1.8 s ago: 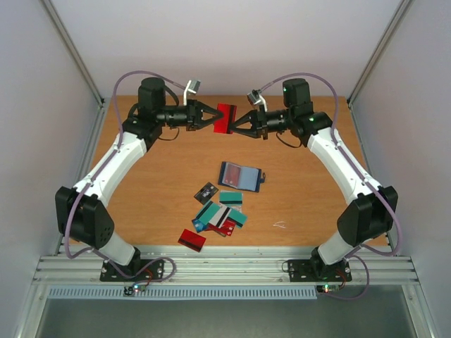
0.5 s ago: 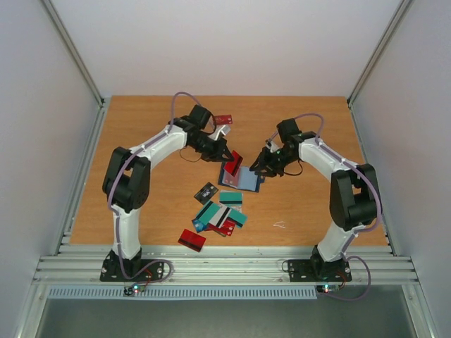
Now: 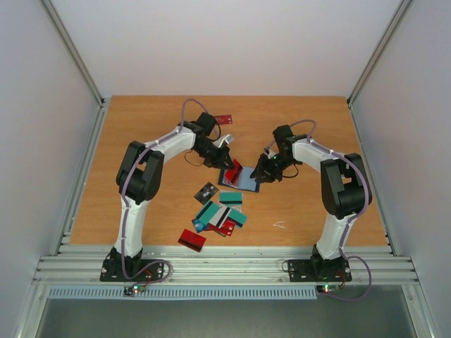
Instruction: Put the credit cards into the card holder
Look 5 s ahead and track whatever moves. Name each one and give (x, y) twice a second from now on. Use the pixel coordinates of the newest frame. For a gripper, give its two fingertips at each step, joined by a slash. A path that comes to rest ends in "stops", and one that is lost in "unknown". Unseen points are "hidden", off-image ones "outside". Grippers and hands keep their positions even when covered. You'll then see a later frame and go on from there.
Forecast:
red card with black stripe: (233, 171) (235, 176) (238, 174) (240, 173) (240, 174) (241, 175) (243, 175) (244, 176) (242, 177) (234, 178) (226, 178)
dark blue card holder: (240, 177) (240, 177) (239, 177) (239, 177) (239, 177) (239, 177) (238, 177) (238, 177) (235, 178) (227, 179) (219, 179)
robot's left gripper: (234, 169)/(234, 169) (236, 174)/(236, 174) (239, 172)/(239, 172) (241, 171)/(241, 171) (242, 173)/(242, 173) (242, 173)/(242, 173) (244, 174)/(244, 174) (244, 175)/(245, 175) (239, 178)/(246, 176) (230, 178)/(245, 177) (217, 178)/(240, 180)

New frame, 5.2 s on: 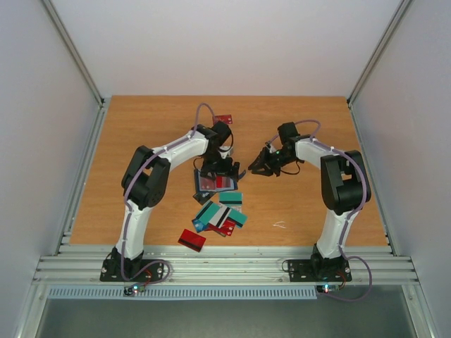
red card with black stripe: (223, 178) (223, 178) (223, 178) (225, 179) (230, 179) (232, 179) stops
dark blue card holder: (216, 180) (216, 180) (216, 180) (218, 180) (223, 180) (225, 180) stops
robot's left gripper: (215, 179)/(237, 180) (211, 177)/(227, 177) (215, 179)/(223, 179) (218, 180)/(225, 180) (223, 181)/(229, 181) (226, 178)/(231, 178) (228, 181)/(230, 181) (229, 182)/(230, 182) (229, 183)/(230, 183) (229, 182)/(232, 182) (225, 177)/(234, 177)
robot's right gripper: (249, 169)/(252, 172) (236, 169)/(240, 172) (232, 169)/(236, 172) (232, 172)/(236, 175) (233, 175)/(237, 178) (235, 176)/(239, 179) (237, 174)/(242, 177) (240, 178)/(246, 181) stops

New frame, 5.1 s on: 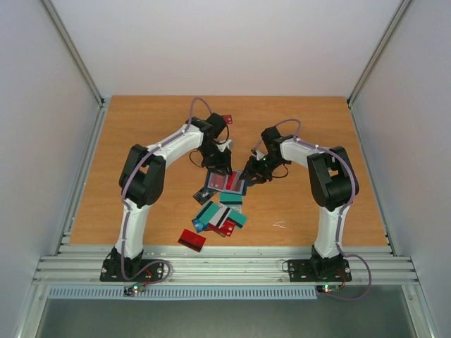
dark blue card holder: (226, 182) (226, 182) (226, 182) (227, 182) (228, 182) (228, 182) (228, 182) (228, 182) (229, 182) (233, 181) (239, 179)
robot's left gripper: (226, 175)/(231, 175) (226, 178)/(226, 178) (227, 182)/(227, 182) (227, 183)/(227, 183) (228, 183)/(228, 183) (228, 183)/(228, 183) (228, 183)/(228, 183) (228, 183)/(228, 183) (228, 183)/(228, 183) (232, 182)/(232, 182) (239, 177)/(239, 177)

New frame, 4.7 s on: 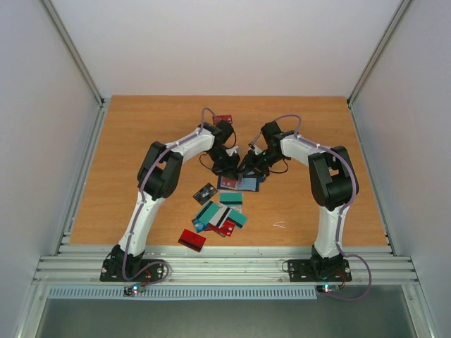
red card with black stripe: (192, 240) (192, 240) (192, 240) (192, 240) (192, 240) (192, 240) (191, 240) (191, 238) (191, 234) (190, 223) (195, 160)
robot's left gripper: (238, 180)/(238, 180) (226, 170)/(226, 170) (192, 175)/(197, 173) (178, 212)/(187, 210) (173, 227)/(182, 224) (175, 229)/(181, 227) (178, 234)/(185, 232) (181, 236)/(187, 233) (181, 238)/(186, 235) (178, 216)/(184, 212) (170, 162)/(179, 158)
robot's right gripper: (237, 173)/(242, 176) (230, 170)/(236, 173) (223, 164)/(228, 168) (227, 195)/(235, 198) (217, 220)/(230, 224) (197, 241)/(214, 244) (188, 244)/(202, 249) (187, 245)/(197, 250) (192, 245)/(194, 246) (188, 233)/(188, 234) (194, 164)/(194, 164)

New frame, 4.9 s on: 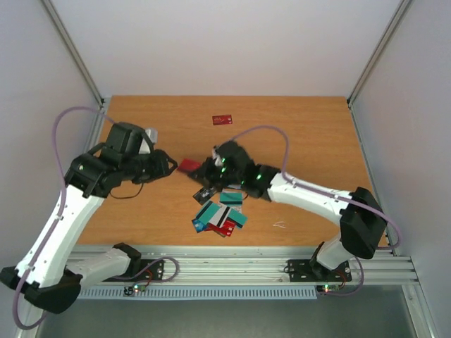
red card with black stripe: (191, 168) (227, 96) (233, 77) (234, 75) (236, 76) (238, 75) (241, 75) (241, 88) (238, 138) (237, 153) (236, 166)
robot's left gripper: (168, 167)/(177, 164) (206, 115)/(210, 111) (228, 87)/(230, 82) (230, 80)/(231, 76) (231, 84)/(232, 79) (235, 84)/(236, 79) (239, 83)/(239, 83) (240, 92)/(240, 91) (234, 143)/(234, 143) (234, 168)/(234, 168) (233, 171)/(233, 171)
robot's right gripper: (189, 175)/(190, 175) (227, 104)/(227, 104) (234, 84)/(234, 84) (233, 86)/(233, 86) (235, 86)/(235, 86) (237, 84)/(237, 84) (239, 89)/(239, 89) (247, 93)/(249, 105) (272, 141)/(280, 150) (262, 162)/(269, 169) (255, 165)/(260, 171)

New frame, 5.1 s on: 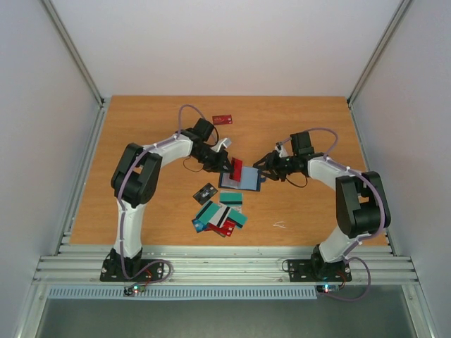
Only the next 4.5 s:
robot's right gripper: (254, 166)/(258, 171) (253, 176)/(257, 180) (254, 180)/(258, 183) stops

